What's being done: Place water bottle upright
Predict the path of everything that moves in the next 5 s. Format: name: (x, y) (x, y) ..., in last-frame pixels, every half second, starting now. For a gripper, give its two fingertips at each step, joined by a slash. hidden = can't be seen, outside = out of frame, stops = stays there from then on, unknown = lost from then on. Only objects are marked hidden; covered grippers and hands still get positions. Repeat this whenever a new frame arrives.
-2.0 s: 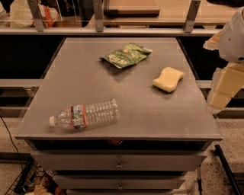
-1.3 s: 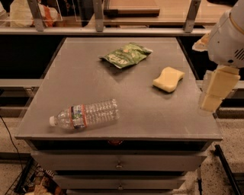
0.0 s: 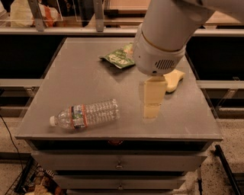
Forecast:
robot gripper: (149, 121)/(128, 54) (124, 124)/(105, 64) (109, 128)/(91, 72) (99, 131)/(83, 75) (92, 133)/(80, 76) (89, 136)/(83, 80) (88, 140)/(85, 83) (87, 141)/(84, 86) (87, 141)/(82, 89) (86, 132)/(82, 97) (86, 123)/(82, 105)

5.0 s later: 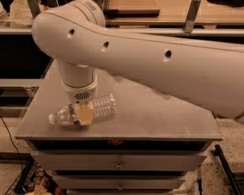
clear plastic water bottle: (84, 111) (83, 106) (81, 95) (78, 82) (79, 72) (77, 72) (78, 73) (76, 73) (77, 66) (73, 60) (68, 61)
robot gripper: (86, 123)/(82, 105) (85, 118)/(81, 101) (83, 106)/(80, 89) (78, 92)/(78, 75) (76, 82)/(79, 64) (73, 82)/(76, 64) (72, 83)/(75, 65) (69, 84)/(75, 65) (69, 74)/(77, 57) (66, 70)/(73, 53) (60, 71)/(67, 54)

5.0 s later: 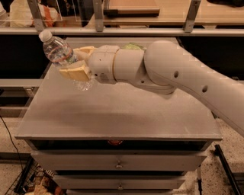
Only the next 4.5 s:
clear plastic water bottle: (68, 61) (66, 66) (65, 69) (64, 72) (63, 74) (62, 75) (61, 76) (63, 76) (64, 76) (65, 77)
robot gripper: (60, 71)/(67, 54) (58, 75)/(65, 58) (57, 78)/(64, 61) (56, 80)/(64, 64) (56, 82)/(63, 66) (55, 82)/(62, 67) (54, 83)/(61, 68) (51, 87)/(63, 65) (49, 90)/(64, 61) (48, 93)/(66, 59)

